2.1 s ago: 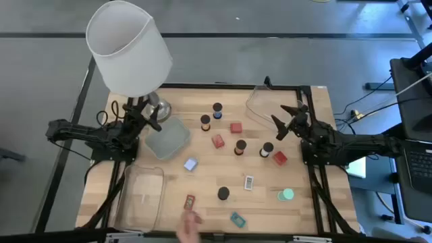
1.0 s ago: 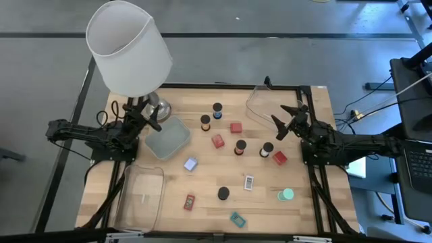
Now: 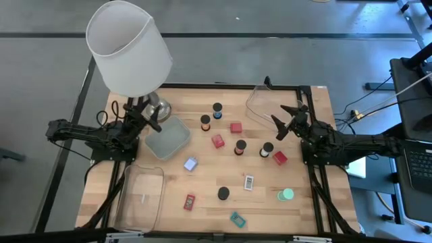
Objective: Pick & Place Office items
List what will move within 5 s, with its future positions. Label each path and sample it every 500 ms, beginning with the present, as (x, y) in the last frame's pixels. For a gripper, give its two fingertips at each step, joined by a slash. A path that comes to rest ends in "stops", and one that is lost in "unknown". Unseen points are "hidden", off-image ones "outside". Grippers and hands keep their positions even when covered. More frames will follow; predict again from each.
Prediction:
white sand timer: (266, 150) (266, 150) (266, 150) (266, 150) (266, 150) (266, 150) (266, 150) (266, 150) (265, 144) (266, 121) hidden
robot's right gripper: (271, 115)/(280, 106) (268, 122)/(273, 113) (269, 121)/(273, 112) (270, 118)/(277, 108) (258, 140)/(262, 125) (262, 148)/(266, 135) (263, 154)/(266, 141) (264, 155)/(266, 144) (262, 152)/(264, 145) (267, 112)/(274, 104) (281, 106)/(290, 102)

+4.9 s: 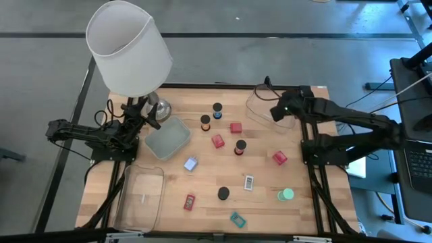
robot's left gripper: (148, 98)/(158, 103) (148, 98)/(158, 103) (148, 98)/(158, 103) (148, 98)/(158, 103) (148, 98)/(158, 103) (148, 98)/(157, 103) (145, 95)/(155, 99) (139, 91)/(150, 94) (144, 91)/(154, 95) stops
robot's right gripper: (280, 103)/(289, 99) (282, 110)/(290, 107) (280, 109)/(288, 105) (281, 108)/(289, 105) (281, 110)/(289, 108) (277, 105)/(288, 101) (265, 98)/(277, 95) (259, 126)/(268, 122) (272, 154)/(282, 149) (276, 162)/(287, 155) (279, 163)/(289, 156)

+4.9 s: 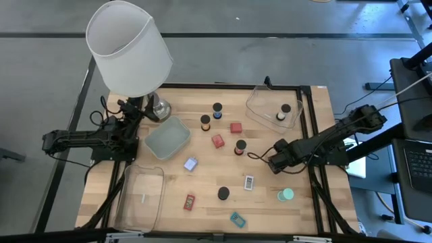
small red box: hidden hidden hidden hidden (256, 149) (240, 156) (223, 164) (219, 162) stops
robot's left gripper: (144, 91)/(154, 95) (144, 91)/(154, 95) (144, 91)/(154, 95) (142, 90)/(152, 94) (162, 105)/(164, 114) (185, 120)/(187, 132) (205, 144)/(204, 156) (216, 156)/(212, 166) (218, 156)/(214, 167) (217, 157)/(215, 162) (217, 156)/(215, 162)
robot's right gripper: (280, 163)/(290, 157) (274, 162)/(283, 154) (271, 160)/(279, 154) (269, 160)/(277, 155) (252, 148)/(258, 140) (235, 152)/(240, 143) (224, 169)/(224, 160) (220, 166)/(220, 158) (218, 164)/(217, 156) stops

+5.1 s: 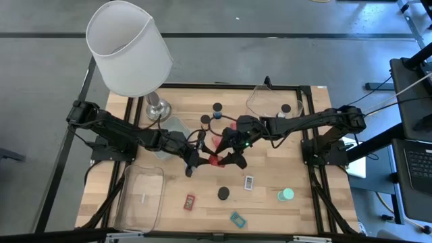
small red box: (217, 161) (214, 152) (184, 137) hidden hidden hidden hidden hidden hidden hidden hidden
robot's left gripper: (217, 156)/(215, 162) (214, 148)/(213, 154) (183, 133)/(185, 138) (165, 136)/(168, 140) (162, 138)/(164, 142) (162, 137)/(164, 143) (161, 137)/(165, 145) (170, 130)/(174, 139) (172, 121)/(178, 129) (175, 119)/(181, 126) (175, 118)/(181, 126)
robot's right gripper: (218, 164)/(215, 154) (226, 151)/(227, 140) (241, 137)/(246, 125) (242, 135)/(247, 123) (242, 135)/(247, 123) (242, 135)/(247, 123) (242, 135)/(247, 123) (242, 136)/(247, 123) (243, 154)/(243, 139) (239, 152)/(242, 138) (239, 152)/(241, 138)

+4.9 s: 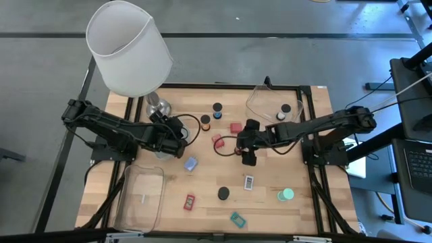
red sand timer: (240, 147) (240, 147) (240, 148) (246, 136) (261, 106) (261, 99) hidden hidden hidden (261, 99) (261, 99)
robot's left gripper: (175, 119)/(181, 126) (175, 118)/(181, 126) (175, 116)/(181, 123) (175, 116)/(181, 123) (175, 115)/(182, 122) (175, 114)/(182, 121) (176, 111)/(183, 118) (188, 116)/(193, 124) (203, 124)/(205, 134) (202, 114)/(207, 122) (202, 114)/(208, 126)
robot's right gripper: (238, 151)/(239, 137) (238, 152)/(240, 138) (237, 150)/(239, 141) (242, 137)/(246, 129) (260, 103)/(267, 97) (257, 99)/(264, 94) (256, 98)/(264, 92) (256, 95)/(268, 87) (260, 95)/(272, 88) stops

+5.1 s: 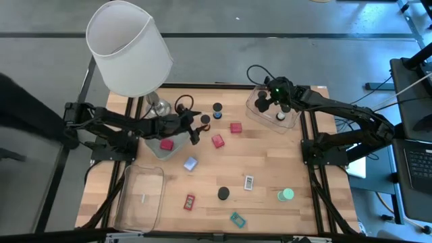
orange sand timer: (205, 123) (205, 123) (205, 123) (205, 122) (206, 121) (208, 118) (211, 113) (218, 117) (220, 121) stops
robot's left gripper: (201, 113)/(207, 124) (201, 115)/(208, 126) (204, 114)/(210, 125) (203, 113)/(210, 122) (205, 113)/(210, 119) (208, 104)/(213, 111) (207, 108)/(209, 120) (214, 115)/(218, 127) (215, 120)/(218, 132) stops
robot's right gripper: (259, 98)/(271, 90) (259, 98)/(271, 90) (259, 98)/(270, 90) (259, 98)/(270, 89) (259, 97)/(270, 89) (251, 101)/(260, 91) (236, 116)/(235, 102) (236, 115)/(230, 105) (236, 119)/(229, 109) (231, 120)/(222, 109) (225, 125)/(216, 115)

